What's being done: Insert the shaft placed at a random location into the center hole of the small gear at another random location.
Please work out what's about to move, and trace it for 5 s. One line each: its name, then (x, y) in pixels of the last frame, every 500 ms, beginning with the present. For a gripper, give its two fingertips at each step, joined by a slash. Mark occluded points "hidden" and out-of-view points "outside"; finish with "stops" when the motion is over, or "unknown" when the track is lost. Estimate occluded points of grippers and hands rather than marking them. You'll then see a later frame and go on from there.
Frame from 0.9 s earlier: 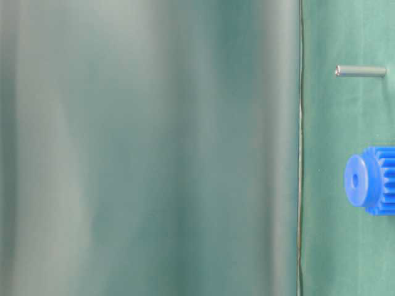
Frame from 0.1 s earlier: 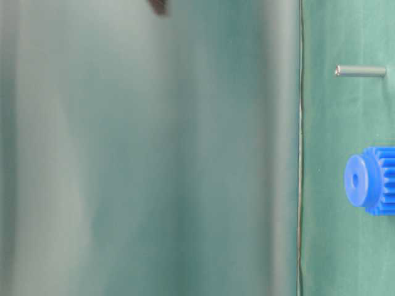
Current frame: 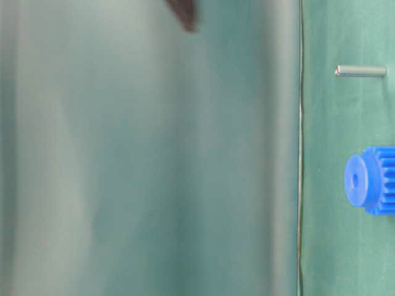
silver metal shaft: (361, 71) (361, 71) (361, 71) (360, 72) (333, 72) (312, 77) (306, 90) (306, 142) (307, 173) (319, 180) (331, 186)
black robot gripper: (192, 31)/(187, 29) (291, 65)/(277, 63) (336, 78)/(321, 73) (346, 81)/(340, 79) (318, 81)/(313, 79) (296, 86)/(293, 84) (290, 100)/(287, 98) (290, 152)/(286, 149) (290, 183)/(287, 182) (301, 191)/(298, 189) (314, 199)/(310, 197)

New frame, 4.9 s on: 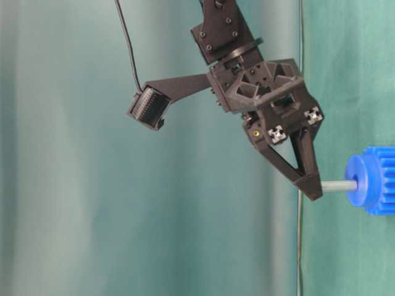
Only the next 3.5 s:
silver metal shaft: (333, 186) (315, 182) (323, 181) (343, 181) (359, 182) (369, 183) stops
black robot gripper: (316, 199)/(312, 197) (298, 195)/(295, 193) (306, 193)/(303, 192) (326, 194)/(322, 193) (342, 195)/(337, 193) (352, 195)/(344, 192) (361, 200)/(335, 186) (278, 193)/(267, 185)

